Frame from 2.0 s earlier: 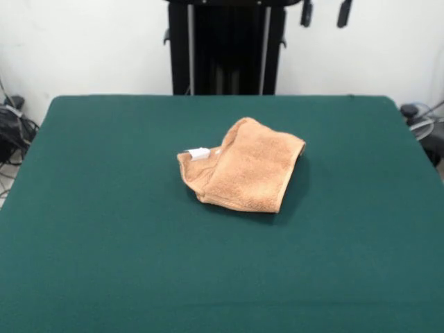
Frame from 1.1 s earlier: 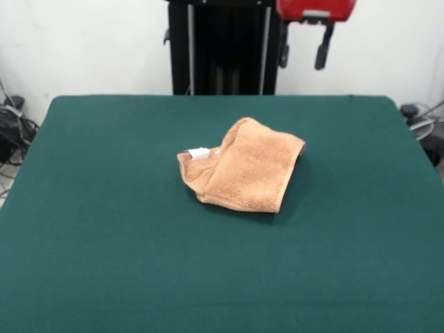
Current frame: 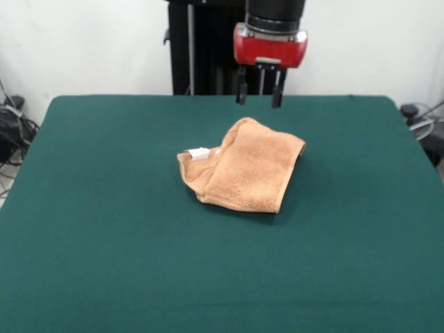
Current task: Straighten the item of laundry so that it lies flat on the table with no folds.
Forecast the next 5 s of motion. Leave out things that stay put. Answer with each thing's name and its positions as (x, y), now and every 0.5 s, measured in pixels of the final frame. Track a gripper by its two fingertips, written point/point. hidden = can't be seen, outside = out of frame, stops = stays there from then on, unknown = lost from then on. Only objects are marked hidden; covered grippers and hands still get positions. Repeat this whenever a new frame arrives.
robot gripper: (241, 104)/(276, 108) (221, 121)/(255, 126) (211, 136)/(244, 140) (201, 145)/(234, 149) (194, 150)/(228, 153) (188, 152)/(222, 154) (183, 151)/(217, 154) (183, 153)/(216, 156) (177, 157)/(209, 159) (159, 151)/(192, 153) (151, 147)/(185, 151)

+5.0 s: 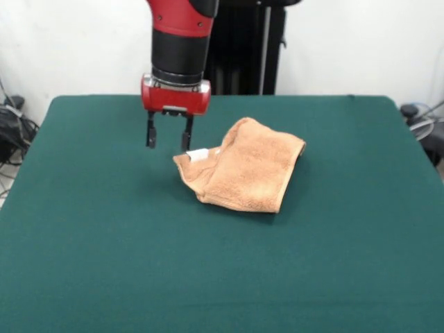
orange towel: (243, 168) (243, 168) (243, 168) (244, 168) (244, 168) (245, 169) (245, 169) (242, 167) (229, 160) (201, 144) (181, 130)
robot gripper: (151, 147)/(185, 151) (164, 153)/(197, 155) (170, 160)/(203, 162) (176, 164)/(207, 166) (177, 166)/(209, 167) (183, 168)/(204, 169) (185, 168)/(196, 169) (179, 158)/(191, 160) (168, 132)/(180, 133) (151, 93)/(163, 96) (143, 69)/(155, 73)

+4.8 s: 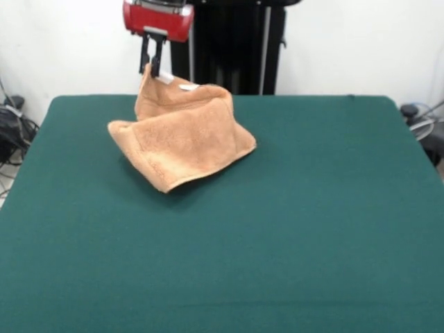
orange towel: (183, 133) (175, 126) (159, 135) (149, 137) (146, 135) (141, 132) (134, 127) (131, 123) (130, 119) (133, 120) (143, 122)
robot gripper: (143, 73)/(155, 76) (143, 61)/(155, 64) (142, 53)/(154, 57) (141, 44)/(153, 49) (145, 37)/(155, 42) (144, 30)/(154, 37) (139, 21)/(149, 28) (139, 14)/(149, 21) (141, 8)/(151, 15) (147, 9)/(157, 16) (163, 18)/(174, 26)

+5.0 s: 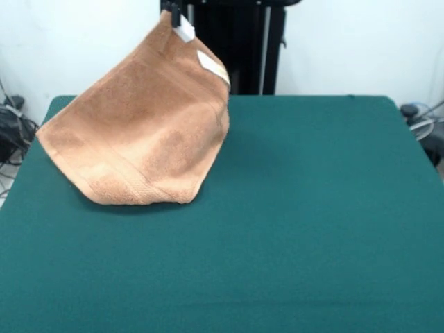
orange towel: (144, 122) (150, 123) (148, 122) (149, 123) (148, 125) (142, 129) (142, 134) (144, 140) (155, 153) (181, 173) (222, 202)
robot gripper: (165, 19)/(176, 27) (179, 23)/(189, 31) (178, 17)/(189, 25) (182, 15)/(193, 23) (185, 13)/(195, 23) (183, 16)/(193, 27) (187, 25)/(198, 35) (198, 34)/(209, 43) (215, 37)/(228, 45) (241, 40)/(256, 41) (278, 61)/(294, 55)

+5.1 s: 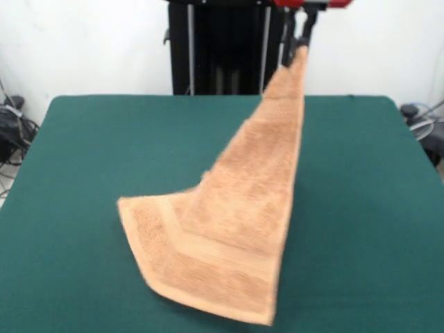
orange towel: (230, 208) (241, 222) (242, 228) (249, 228) (257, 229) (268, 232) (278, 234) (283, 235) (287, 236) (291, 238) (296, 240)
robot gripper: (287, 66)/(302, 58) (309, 105)/(323, 97) (312, 135)/(325, 128) (334, 142)/(347, 135) (355, 147)/(368, 141) (371, 157)/(384, 150) (381, 165)/(395, 158) (389, 167)/(402, 161) (396, 171)/(410, 165) (404, 178)/(418, 172) (416, 193)/(433, 187)

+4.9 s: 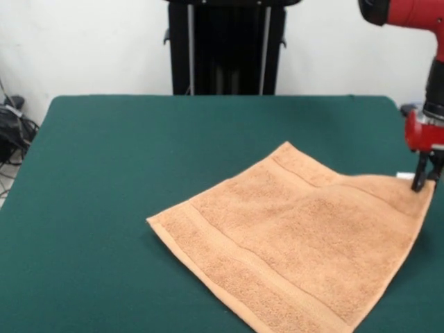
robot gripper: (416, 191)/(430, 185) (417, 200)/(443, 193) (411, 201)/(443, 198) (419, 195)/(443, 198) (390, 180)/(437, 191) (338, 177)/(353, 181) (319, 178)/(331, 180) (316, 185)/(328, 187) (296, 177)/(307, 179) (286, 172)/(297, 174) (285, 175)/(295, 177)

